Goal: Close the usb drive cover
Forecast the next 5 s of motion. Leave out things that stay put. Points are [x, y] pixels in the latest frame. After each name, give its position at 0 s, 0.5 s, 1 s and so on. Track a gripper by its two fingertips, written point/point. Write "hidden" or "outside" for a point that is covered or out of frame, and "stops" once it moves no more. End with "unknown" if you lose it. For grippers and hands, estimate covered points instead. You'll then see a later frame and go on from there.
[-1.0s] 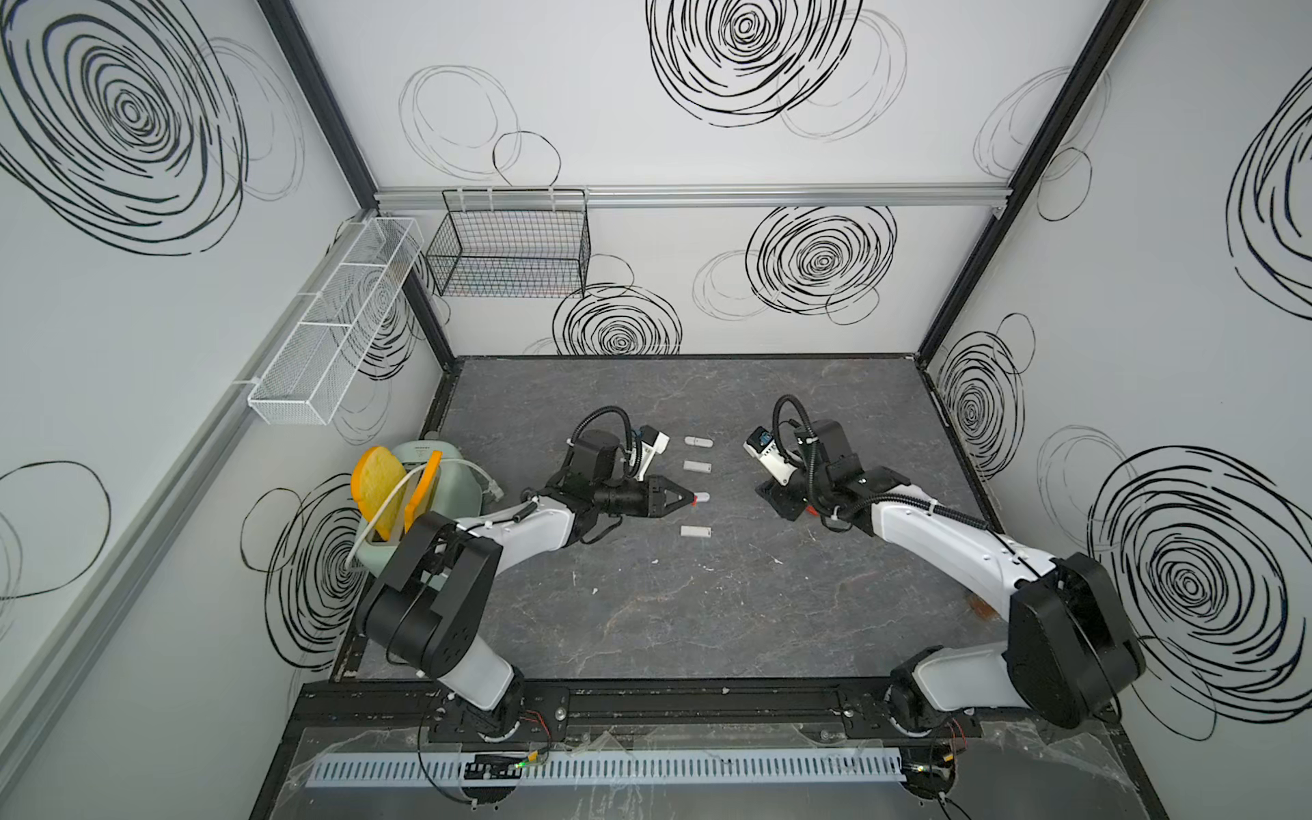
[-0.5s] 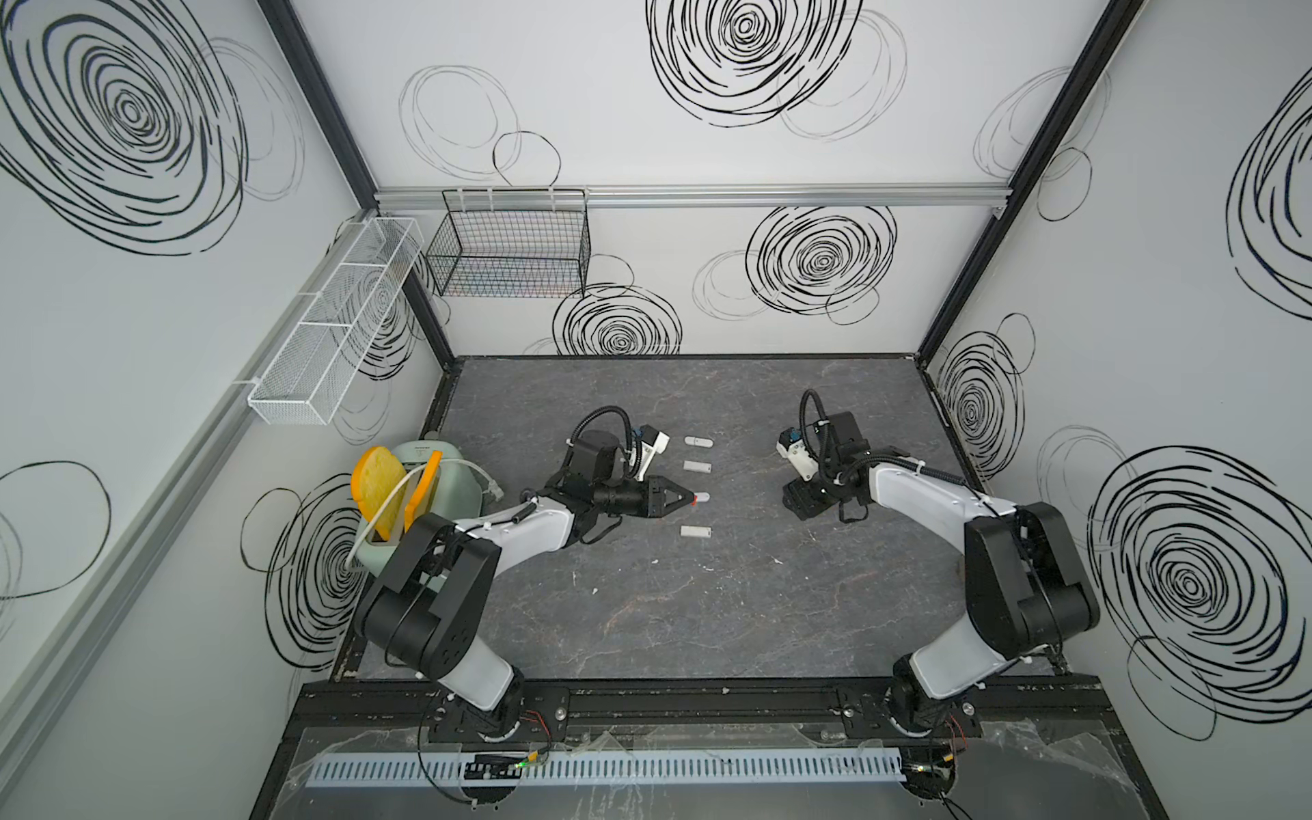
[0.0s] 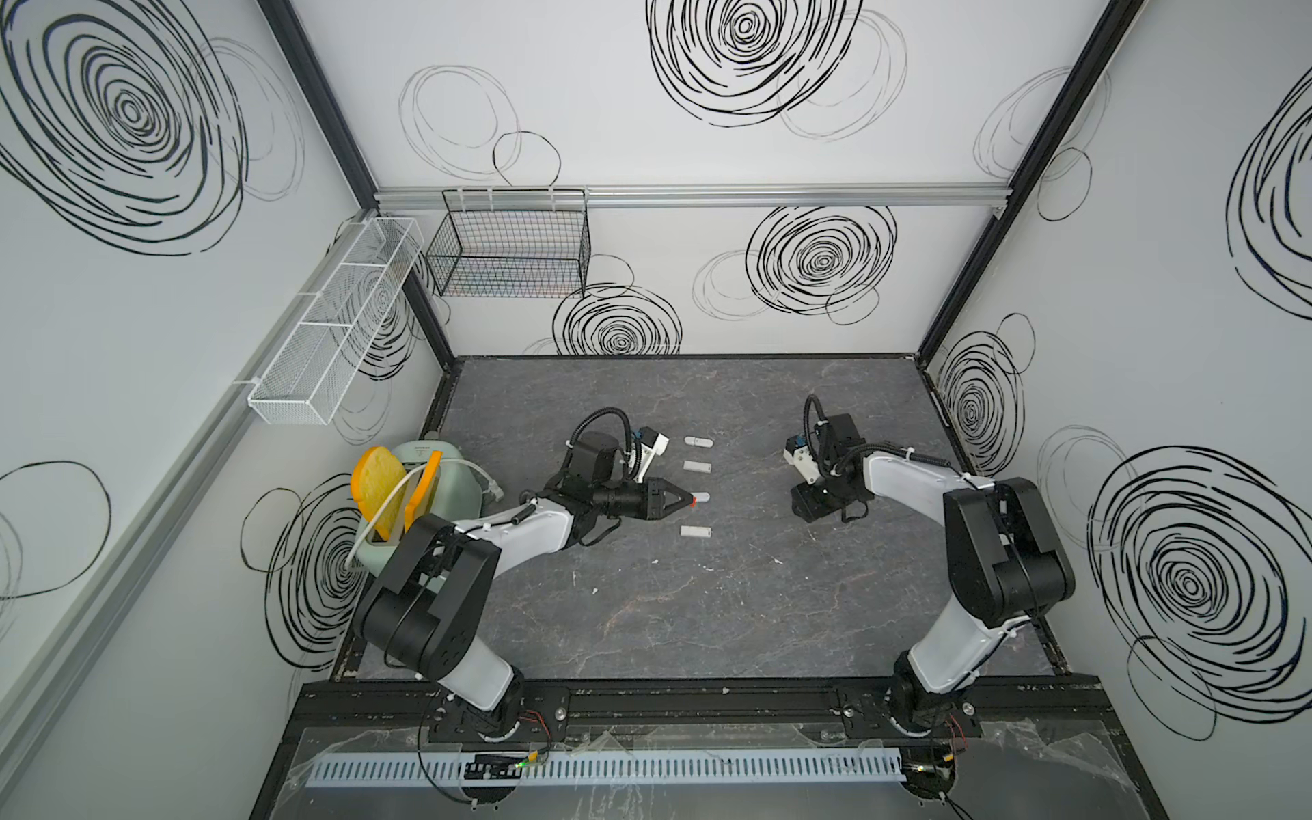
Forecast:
right gripper: [800, 517]/[793, 508] [803, 515]/[797, 508] [804, 510]/[800, 506] [786, 514]/[782, 508] [743, 525]/[744, 519] [719, 527]/[721, 521] [715, 527]/[718, 521] stops

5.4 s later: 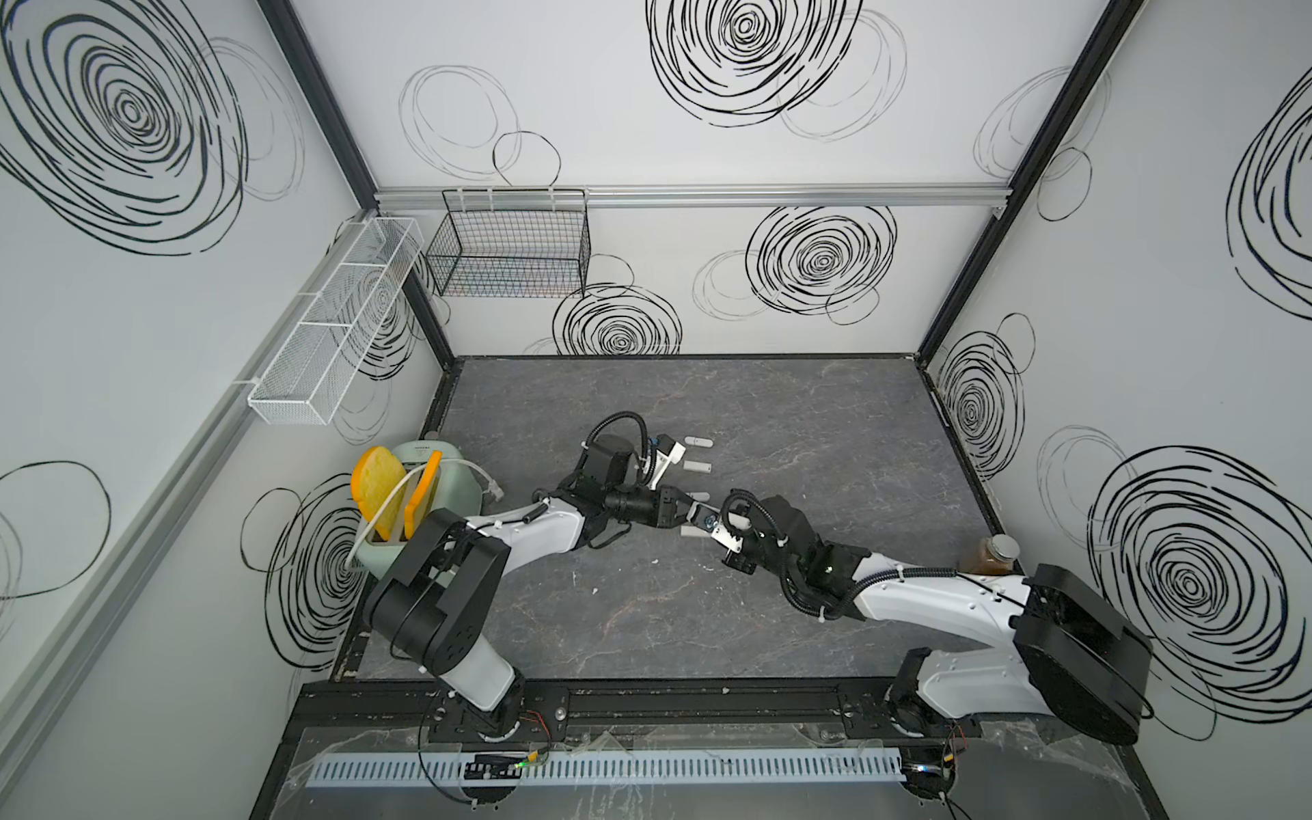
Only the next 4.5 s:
red usb drive: hidden hidden hidden [707, 539] [699, 554] [690, 565] stops
small red usb cap: hidden hidden hidden [699, 535] [689, 551] [680, 563] stops
left gripper: [701, 512]/[701, 506] [698, 507]/[698, 501] [695, 501]/[695, 495] [671, 491]/[673, 482] [623, 483]/[629, 463] [601, 481]/[609, 455] [590, 471]/[597, 444] [580, 469]/[583, 439] [575, 483]/[575, 449] [570, 497]/[567, 459]
right gripper: [705, 519]/[709, 512] [714, 518]/[718, 512] [723, 517]/[727, 511] [718, 530]/[721, 524] [699, 558]/[701, 551] [692, 569]/[694, 561] [721, 553]/[712, 539] [764, 532]/[748, 509] [797, 521]/[788, 491] [831, 509]/[829, 473]

